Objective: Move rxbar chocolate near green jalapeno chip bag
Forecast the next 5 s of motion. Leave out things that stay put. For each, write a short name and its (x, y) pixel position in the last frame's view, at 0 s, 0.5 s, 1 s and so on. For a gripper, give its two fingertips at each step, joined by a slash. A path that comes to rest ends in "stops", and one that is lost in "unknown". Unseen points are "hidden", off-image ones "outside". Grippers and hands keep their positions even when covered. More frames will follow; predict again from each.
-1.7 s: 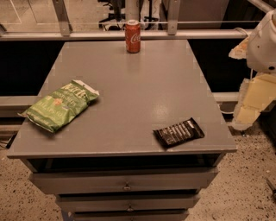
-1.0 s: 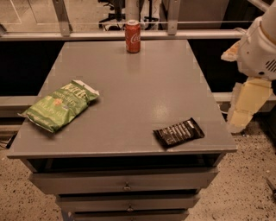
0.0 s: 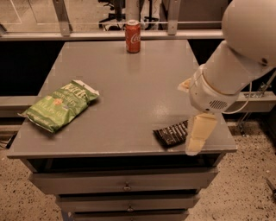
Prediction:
black rxbar chocolate bar: (179, 133) (179, 133) (179, 133) (179, 132) (179, 131) (179, 125) (177, 120) (175, 117) stops
robot gripper with yellow fingers: (191, 153)/(179, 88) (185, 158)/(175, 95) (181, 159)/(173, 103) (178, 154)/(173, 110) (174, 140)/(172, 117) (173, 133)/(171, 113) (169, 120)/(168, 109) (159, 105)/(157, 101) (138, 101)/(135, 97) (139, 106)/(137, 94) (147, 121)/(147, 79)

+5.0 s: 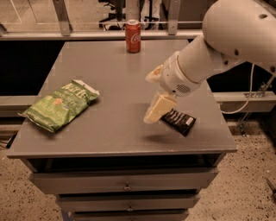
black rxbar chocolate bar: (174, 118) (174, 118) (174, 118) (174, 120) (177, 120) (171, 117) (145, 111) (119, 108) (105, 111) (97, 114) (92, 118)
robot gripper with yellow fingers: (147, 121)/(147, 79) (156, 130)/(156, 75) (159, 132)/(161, 84) (159, 129)/(162, 98) (160, 124)/(163, 103) (155, 118)/(155, 101) (130, 111)/(129, 95) (105, 108)/(103, 91) (90, 113)/(88, 96) (80, 119)/(79, 98) (74, 126)/(73, 97)

